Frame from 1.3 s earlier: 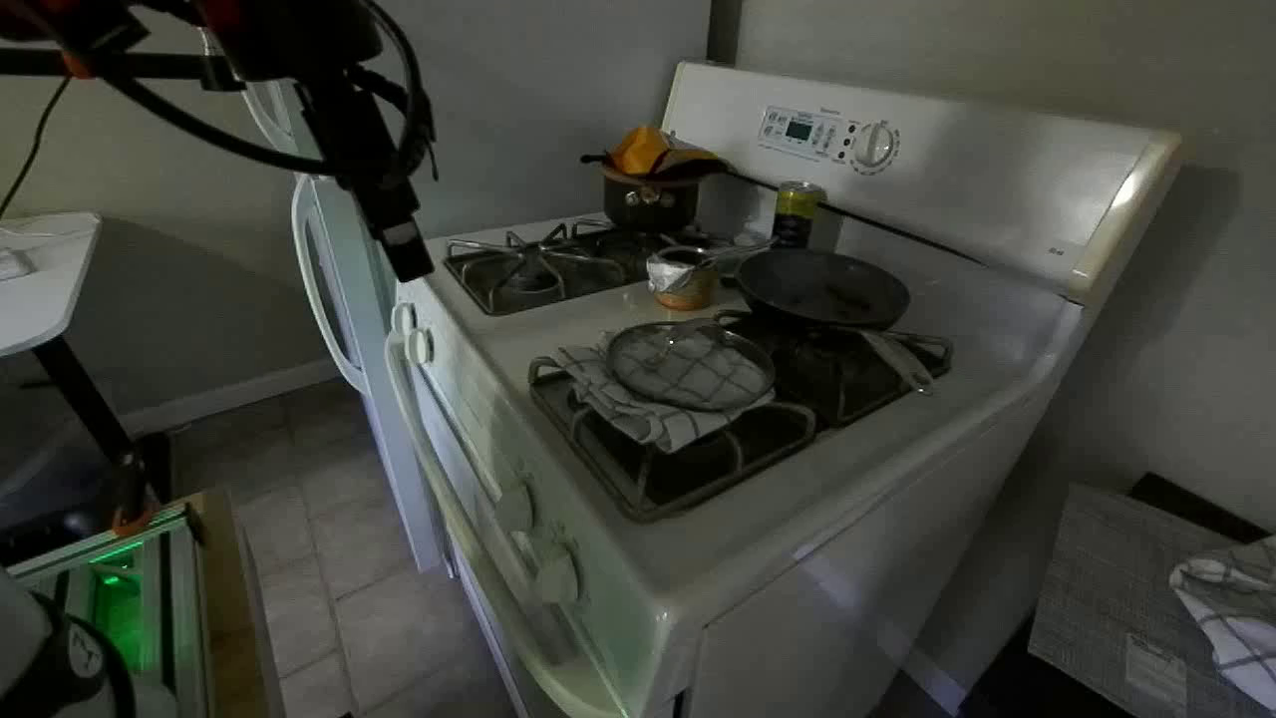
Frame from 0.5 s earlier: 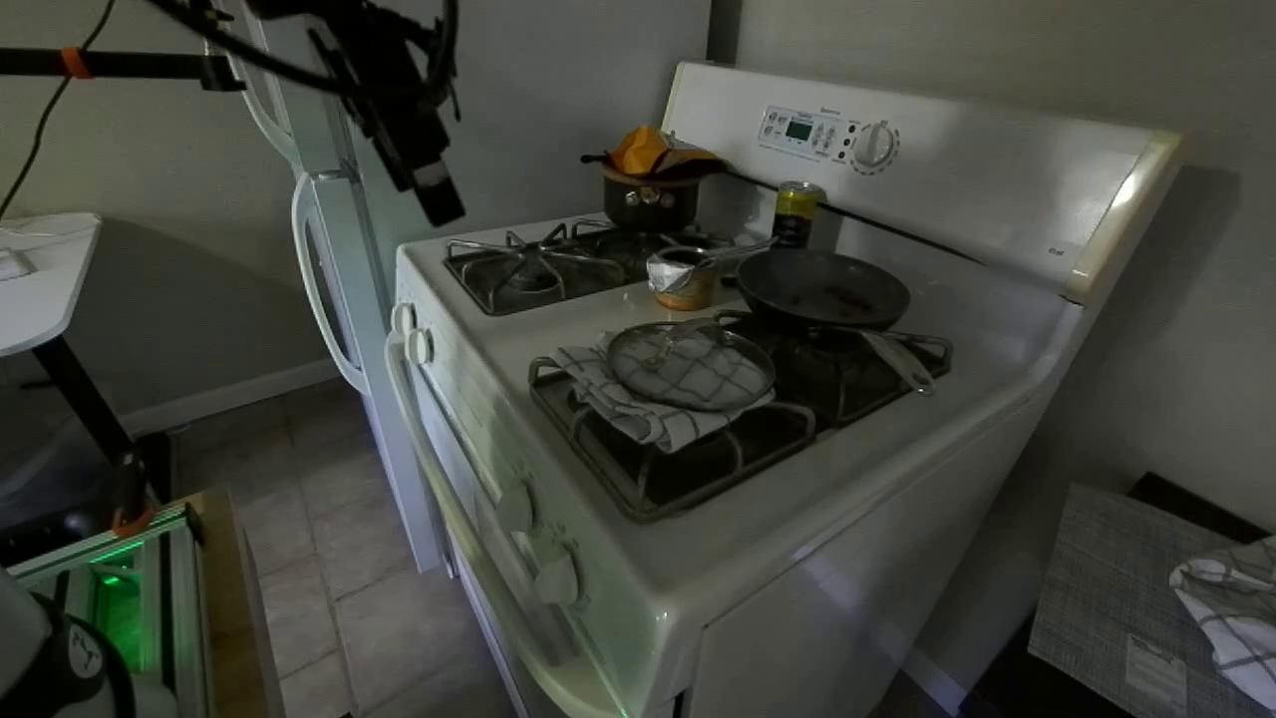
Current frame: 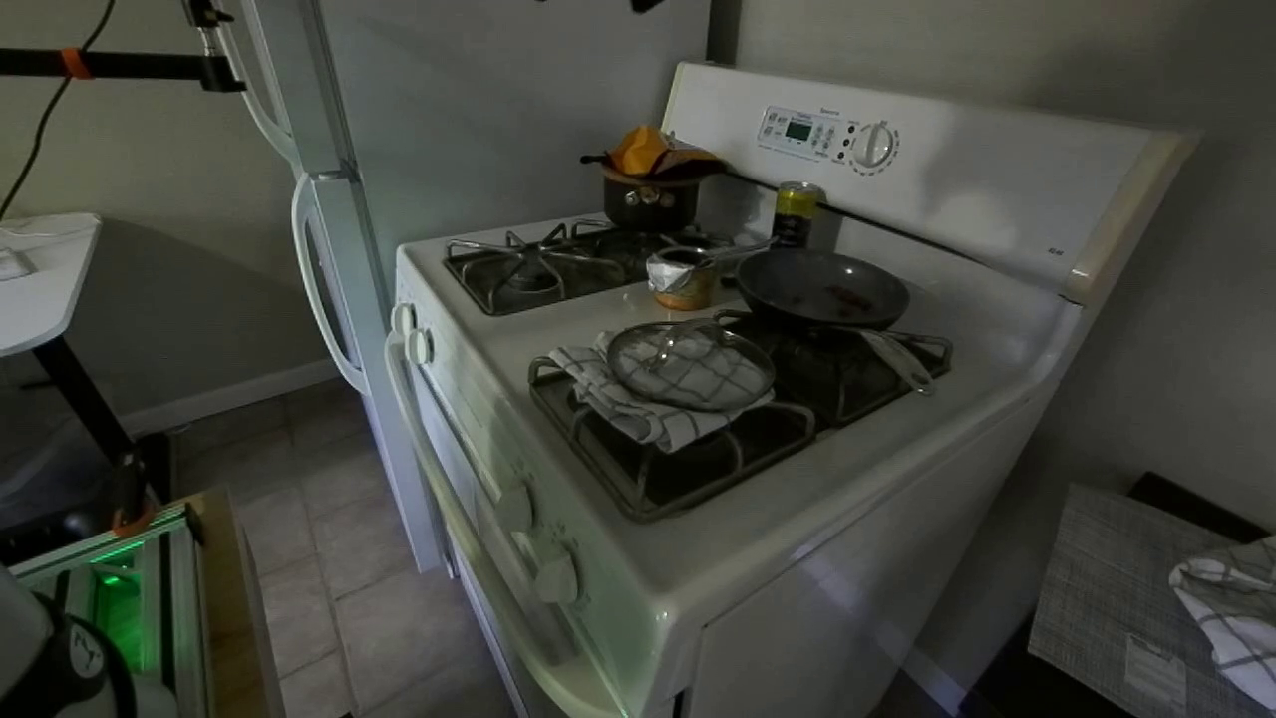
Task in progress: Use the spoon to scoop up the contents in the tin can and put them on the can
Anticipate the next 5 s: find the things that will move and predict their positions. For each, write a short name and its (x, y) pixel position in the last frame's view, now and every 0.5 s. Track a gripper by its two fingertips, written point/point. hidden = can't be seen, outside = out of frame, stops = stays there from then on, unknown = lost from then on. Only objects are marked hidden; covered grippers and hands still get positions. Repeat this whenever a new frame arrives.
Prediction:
gripper: (654, 8)/(560, 0) outside outside outside (750, 54)/(659, 17) (781, 122)/(709, 85) (773, 167)/(711, 119) (777, 222)/(734, 167) (782, 220)/(741, 164) (783, 236)/(749, 183) (783, 249)/(756, 201)

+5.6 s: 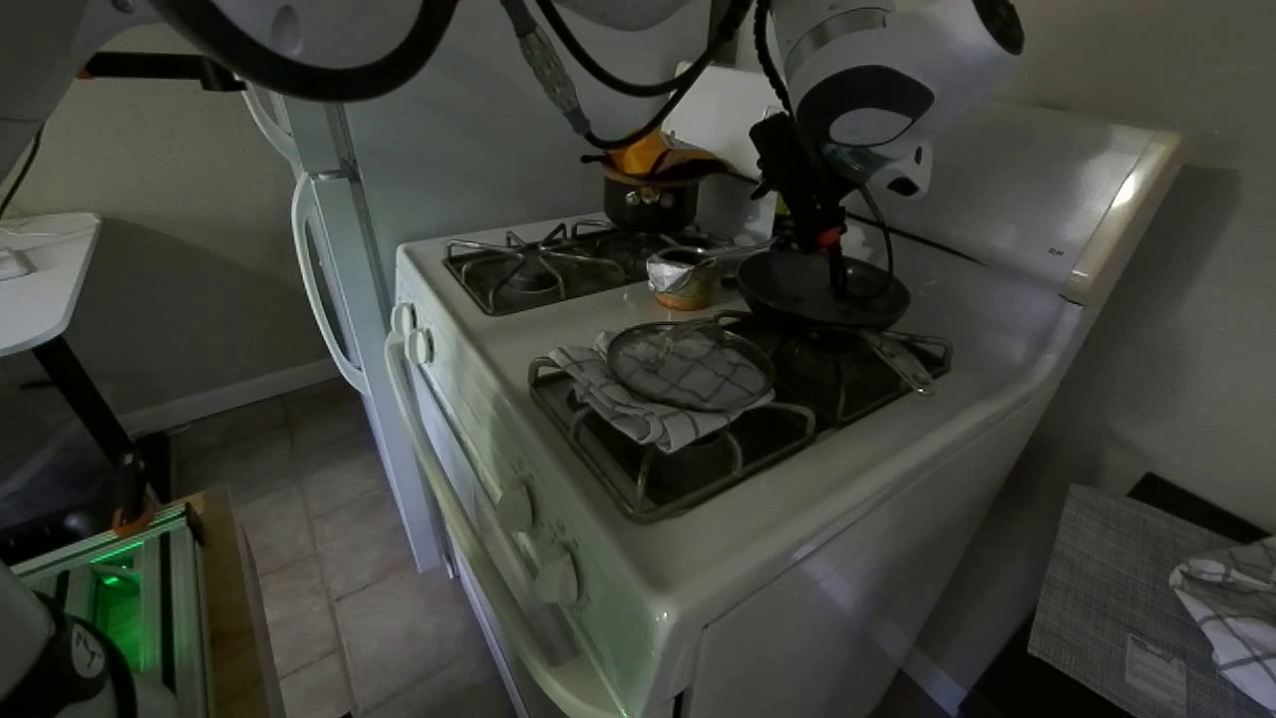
metal spoon: (720, 257) (720, 257) (720, 257) (720, 257) (720, 257) (729, 252) (739, 246) (747, 240) (745, 227) (742, 214) (745, 216)
gripper: (781, 249)/(756, 204) (780, 247)/(755, 201) (769, 252)/(745, 206) (765, 256)/(744, 215) (769, 256)/(748, 215) (762, 243)/(757, 233) (770, 240)/(767, 236) (805, 222)/(802, 218) (813, 196)/(809, 193) (791, 167)/(787, 165) (800, 159)/(795, 156)

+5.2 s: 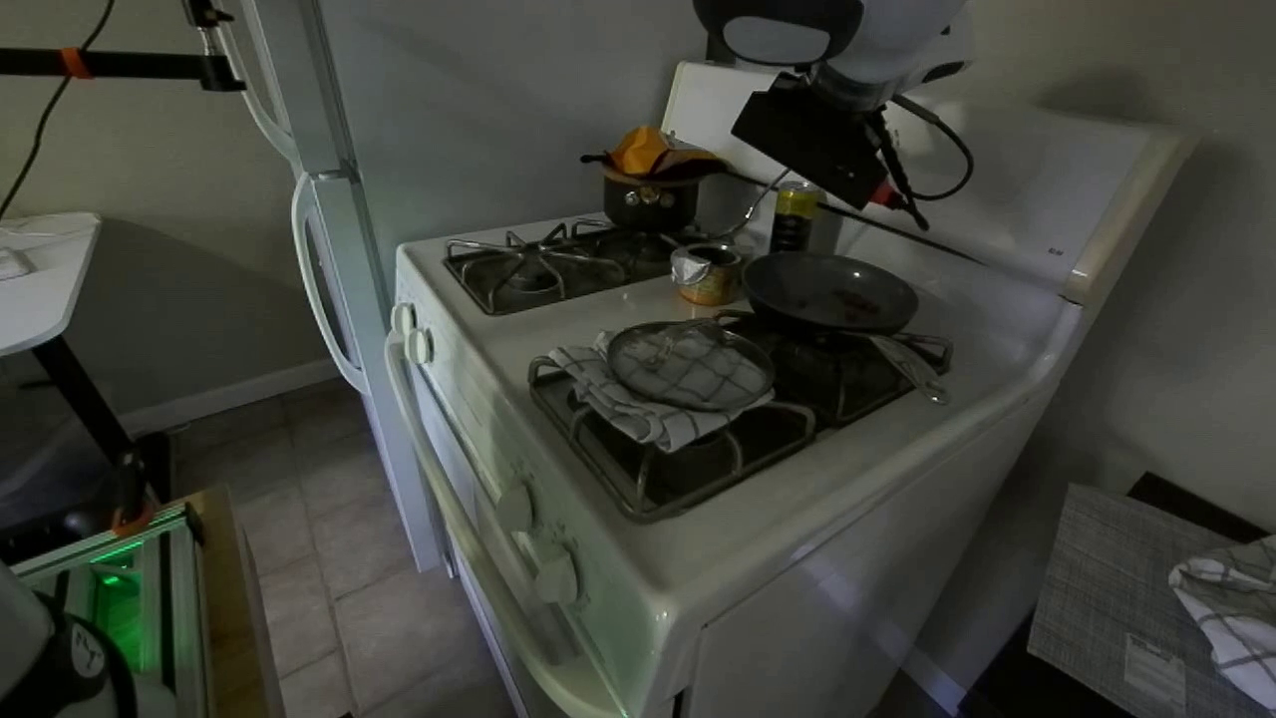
metal spoon: (746, 217) (738, 199) (744, 204) (750, 210) (754, 214) (754, 215) (754, 215) (752, 217) (747, 219) (741, 221) (732, 240)
gripper: (807, 156)/(802, 153) (788, 139)/(783, 136) (794, 160)/(789, 158) (790, 161)/(785, 159) (787, 158)/(782, 158) (781, 161)/(776, 160) (782, 161)/(777, 160) (776, 165)/(771, 165) (764, 171)/(759, 171) (758, 181)/(754, 181) (770, 199)/(766, 197)

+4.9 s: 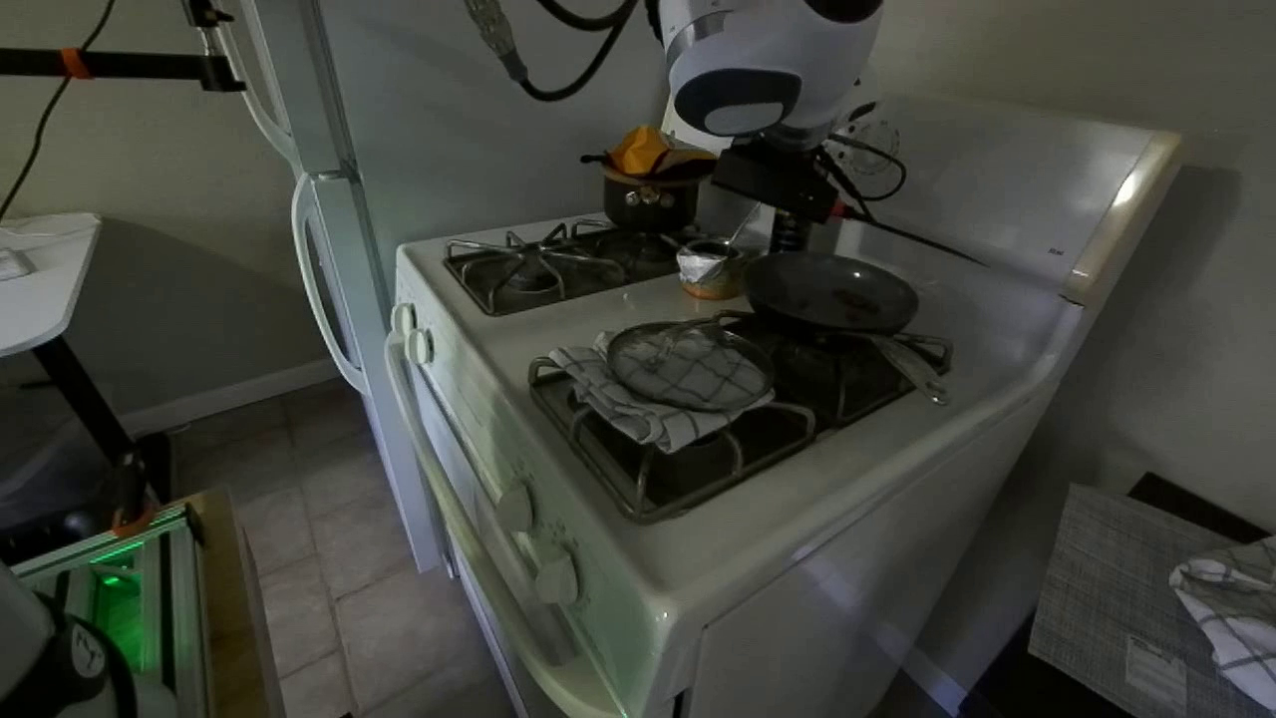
metal spoon: (736, 235) (721, 253) (718, 255) (718, 249) (721, 244) (726, 236) (731, 228) (734, 224) (740, 219) (761, 203) (790, 172)
gripper: (770, 194)/(765, 192) (768, 211)/(763, 208) (764, 217)/(760, 214) (766, 217)/(763, 214) (766, 213)/(762, 210) (764, 211)/(761, 207) (773, 206)/(770, 202) (776, 200)/(773, 196) (798, 196)/(795, 192) (826, 176)/(823, 172) (860, 143)/(857, 138)

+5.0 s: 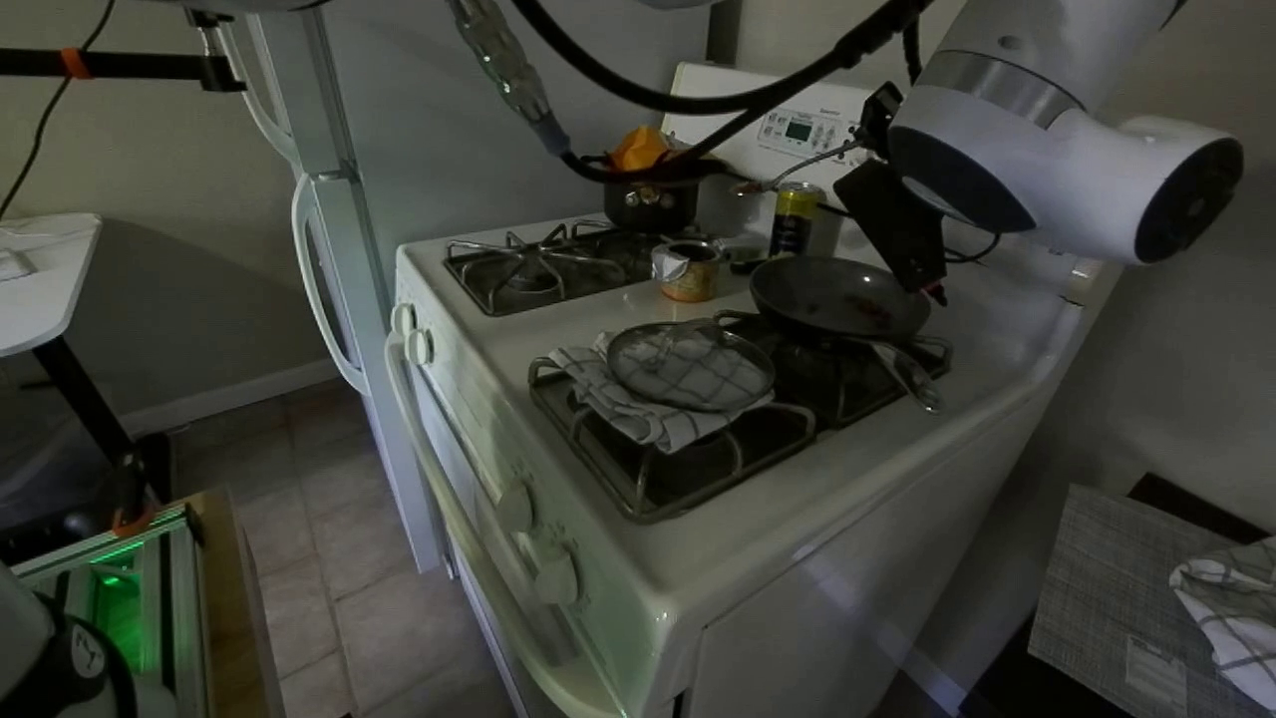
metal spoon: (790, 172) (831, 207) (847, 241) (881, 255) (905, 250) (909, 239) (897, 246) (883, 252) (869, 259) (858, 272) (849, 289)
gripper: (860, 143)/(857, 138) (915, 184)/(913, 178) (943, 229)/(941, 223) (973, 240)/(970, 233) (1018, 193)/(1012, 188) (1002, 152)/(995, 150) (971, 172)/(965, 169) (940, 194)/(935, 189) (933, 232)/(930, 227) (961, 261)/(958, 256) (943, 283)/(941, 278)

